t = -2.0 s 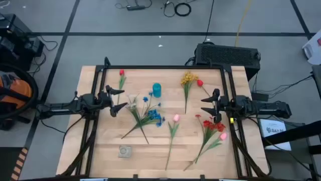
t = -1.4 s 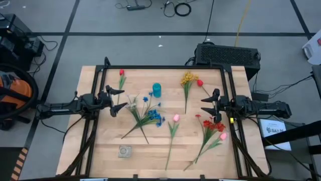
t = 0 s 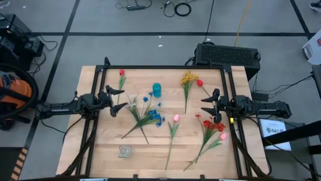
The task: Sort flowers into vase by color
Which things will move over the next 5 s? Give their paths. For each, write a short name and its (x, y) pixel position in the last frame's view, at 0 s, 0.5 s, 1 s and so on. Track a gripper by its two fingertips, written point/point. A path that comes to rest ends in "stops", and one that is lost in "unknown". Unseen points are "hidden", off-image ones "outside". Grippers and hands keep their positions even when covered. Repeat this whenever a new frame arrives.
robot's left gripper: (125, 92)/(128, 104) (125, 92)/(128, 103) (124, 91)/(127, 102) (124, 91)/(127, 102) (121, 85)/(126, 95) (123, 86)/(130, 93) (131, 98)/(138, 104) (135, 103)/(144, 107) (127, 108)/(138, 109) (127, 111)/(138, 111) (128, 113)/(139, 113)

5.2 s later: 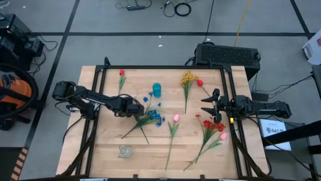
white flower bunch: (136, 115) (134, 114) (134, 110) (134, 102) (137, 93) (136, 91) (123, 106) (117, 121) (112, 131) (113, 135) (116, 139)
robot's left gripper: (129, 113)/(138, 112) (132, 112)/(135, 111) (134, 110)/(135, 110) (136, 99)/(136, 99) (135, 91)/(136, 91) (139, 92)/(139, 92) (125, 107)/(125, 107) (121, 123)/(121, 123) (117, 134)/(117, 134) (116, 135)/(116, 135) (121, 139)/(121, 140)

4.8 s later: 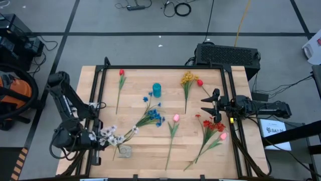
white flower bunch: (113, 139) (120, 140) (122, 139) (121, 143) (121, 148) (125, 147) (128, 143) (126, 136) stops
robot's left gripper: (118, 139)/(118, 139) (124, 140)/(124, 140) (125, 140)/(125, 140) (126, 144)/(125, 147) (126, 149)/(125, 152) (126, 147)/(124, 152) (124, 145)/(121, 153) (119, 135)/(117, 143) (118, 124)/(117, 131) (120, 107)/(121, 113) (122, 108)/(125, 113)

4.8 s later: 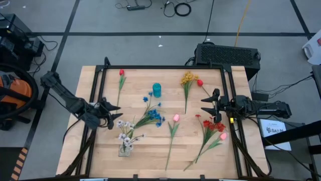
red tulip without leaves: (207, 94) (207, 94) (207, 94) (207, 94) (207, 94) (207, 94) (207, 94) (207, 94) (207, 87) (202, 71) (184, 62)
robot's left gripper: (121, 108)/(123, 114) (124, 106)/(126, 111) (127, 101)/(129, 106) stops
robot's right gripper: (201, 108)/(201, 101) (201, 108)/(201, 101) (201, 107)/(201, 100) (204, 92)/(206, 86) (201, 77)/(206, 74) (204, 87)/(209, 85) (205, 93)/(209, 91) (205, 95)/(206, 94) (209, 88)/(209, 88) (203, 69)/(203, 69) (180, 62)/(180, 62)

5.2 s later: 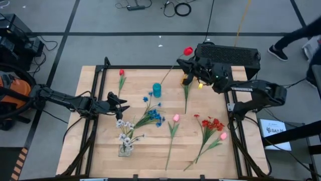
red tulip without leaves: (178, 60) (170, 60) (167, 62) (166, 65) (162, 72) (157, 76) (154, 77) (152, 77) (152, 73) (156, 70) (156, 70)
robot's right gripper: (177, 60)/(177, 60) (169, 59)/(169, 59) (167, 60)/(167, 60) (166, 63)/(166, 63) (163, 68)/(163, 68) (154, 72)/(154, 72) (154, 75)/(154, 75) (153, 76)/(154, 73) (163, 73)/(166, 69) (189, 80)/(192, 78) (199, 94)/(203, 92)

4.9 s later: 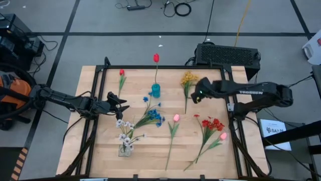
robot's left gripper: (127, 101)/(129, 106) (127, 101)/(129, 106) (123, 92)/(127, 95) (124, 93)/(128, 96) (126, 96)/(129, 99) (126, 98)/(129, 101) (125, 100)/(128, 104) stops
robot's right gripper: (198, 92)/(202, 90) (200, 96)/(203, 94) (200, 95)/(203, 94) (200, 95)/(203, 93) (199, 102)/(202, 101) (200, 120)/(200, 120) (209, 133)/(209, 133) (208, 135)/(210, 135) (205, 136)/(211, 137) (204, 141)/(210, 142) (203, 138)/(209, 138)

